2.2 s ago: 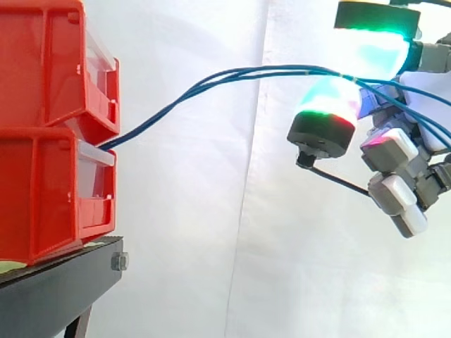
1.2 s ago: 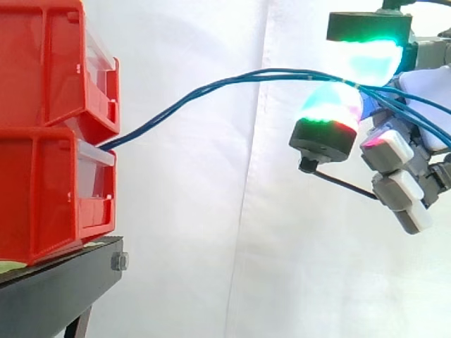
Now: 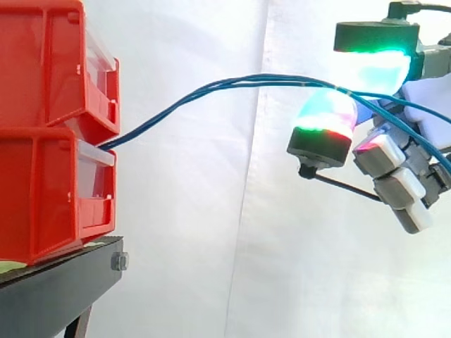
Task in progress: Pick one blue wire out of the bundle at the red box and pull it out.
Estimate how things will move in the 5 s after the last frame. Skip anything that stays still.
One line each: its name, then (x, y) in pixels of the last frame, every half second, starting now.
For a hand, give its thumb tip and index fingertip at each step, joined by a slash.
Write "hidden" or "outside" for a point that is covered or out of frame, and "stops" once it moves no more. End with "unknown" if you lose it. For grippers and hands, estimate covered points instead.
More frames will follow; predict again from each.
blue wire: (278, 77) (279, 76) (280, 75) (279, 73) (280, 70) (276, 58) (278, 49) (278, 48) (277, 48) (276, 50) (276, 55)
blue wire: (272, 84) (272, 83) (273, 82) (272, 80) (271, 77) (269, 66) (267, 58) (267, 57) (268, 56) (269, 58) (268, 65)
blue wire: (278, 79) (279, 78) (280, 76) (278, 74) (277, 72) (275, 61) (271, 51) (271, 50) (272, 50) (274, 51) (275, 57)
five-fingered robot hand: (362, 77)/(330, 106) (366, 65)/(328, 105) (371, 52)/(327, 104) (369, 69)/(333, 101) (371, 72)/(338, 99) (364, 56)/(335, 82) (366, 44)/(332, 70) (366, 43)/(332, 69) (364, 47)/(330, 71) (361, 56)/(327, 76) (361, 60)/(329, 82)

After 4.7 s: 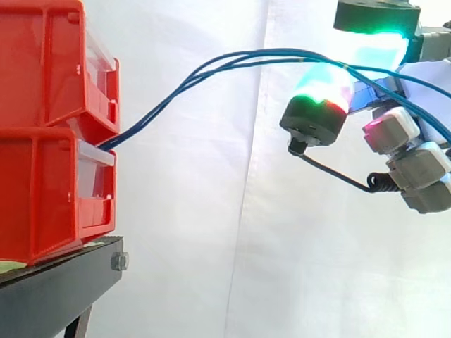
blue wire: (275, 51) (276, 57) (273, 62) (274, 62) (275, 62) (273, 65) (271, 55) (269, 56) (268, 53) (265, 54) (264, 47)
blue wire: (268, 62) (268, 68) (266, 70) (267, 70) (268, 70) (268, 71) (266, 68) (266, 70) (265, 68) (265, 71) (263, 65)
blue wire: (275, 54) (275, 60) (273, 63) (274, 63) (275, 63) (273, 66) (292, 75) (252, 162) (237, 176) (234, 176) (240, 176)
five-fingered robot hand: (360, 59)/(326, 79) (362, 60)/(330, 84) (352, 51)/(339, 84) (354, 54)/(336, 86) (357, 57)/(333, 88) (354, 14)/(338, 88) (378, 39)/(350, 75) (378, 38)/(350, 74) (377, 34)/(349, 71) (338, 32)/(350, 70) (343, 13)/(346, 60)

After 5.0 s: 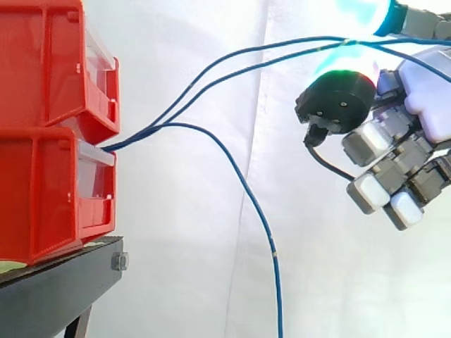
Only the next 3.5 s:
blue wire: (264, 47) (264, 49) (264, 50) (266, 49) (276, 68) (280, 74) stops
blue wire: (263, 65) (263, 66) (263, 67) (257, 81) (227, 166) (214, 200) (212, 199) (208, 200)
blue wire: (240, 176) (239, 176) (238, 176) (234, 179) (210, 199) (197, 208) (191, 209) (184, 210)
five-fingered robot hand: (343, 13)/(346, 60) (370, 22)/(346, 60) (366, 26)/(345, 62) (358, 33)/(338, 67) (356, 67)/(334, 93) (355, 78)/(332, 101) stops

